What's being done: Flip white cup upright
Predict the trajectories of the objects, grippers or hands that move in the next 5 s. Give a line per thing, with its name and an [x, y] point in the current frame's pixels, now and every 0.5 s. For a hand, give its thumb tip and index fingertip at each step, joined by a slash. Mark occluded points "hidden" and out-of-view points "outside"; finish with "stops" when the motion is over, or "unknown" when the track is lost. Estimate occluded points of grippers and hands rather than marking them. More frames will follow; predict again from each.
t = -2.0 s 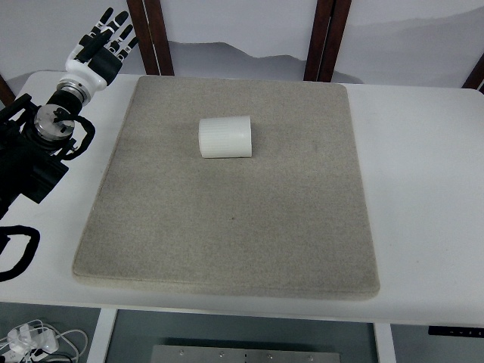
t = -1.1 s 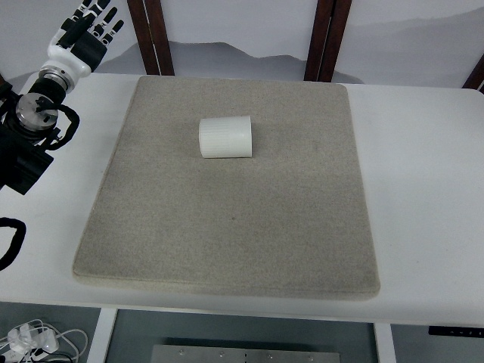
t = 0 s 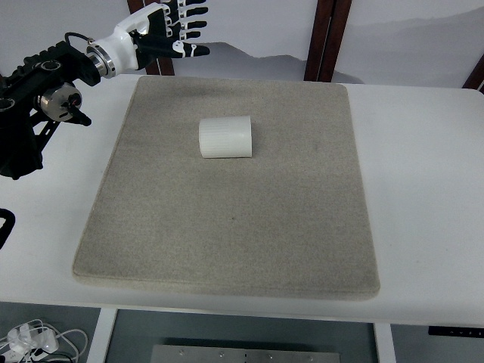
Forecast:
white cup: [225, 137] [225, 137] [225, 137] [225, 137] [225, 137] [224, 137] [223, 139] [222, 135] [234, 102] [225, 76] [211, 71]
black and white robot hand: [208, 51]/[200, 0] [211, 110]/[233, 56] [211, 136]/[242, 86] [214, 147]/[246, 100] [220, 152]/[250, 108] [223, 157]/[252, 113] [225, 161]/[253, 119] [225, 155]/[250, 115] [238, 120]/[255, 74] [227, 90]/[237, 41] [211, 83]/[215, 32]

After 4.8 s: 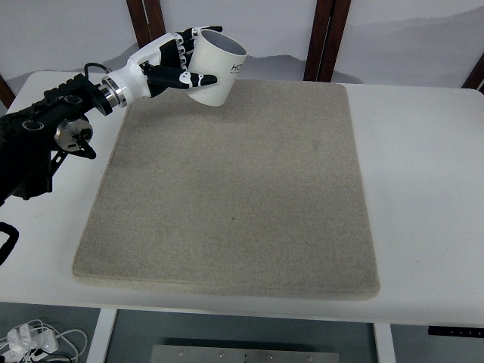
white cup: [216, 67] [203, 77] [199, 85] [195, 94] [193, 106] [193, 116] [194, 118] [187, 130] [185, 132] stops
black and white robot hand: [216, 79]/[222, 29] [204, 88]/[205, 37] [202, 96]/[200, 47] [199, 104]/[195, 57] [199, 117]/[192, 71] [199, 127]/[193, 82] [199, 129]/[193, 84] [197, 123]/[188, 75] [171, 81]/[159, 32] [134, 28]/[117, 0] [53, 0]/[38, 0]

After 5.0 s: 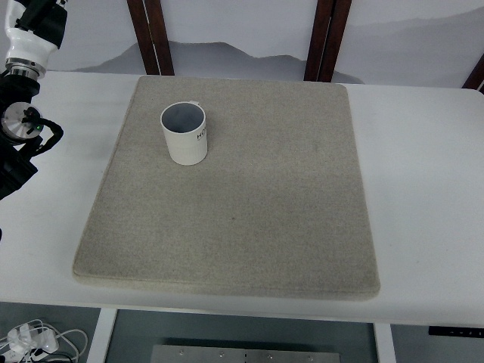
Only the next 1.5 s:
black and white robot hand: [53, 0]/[38, 0] [92, 24]/[94, 2] [94, 29]/[102, 8] [95, 33]/[108, 13]

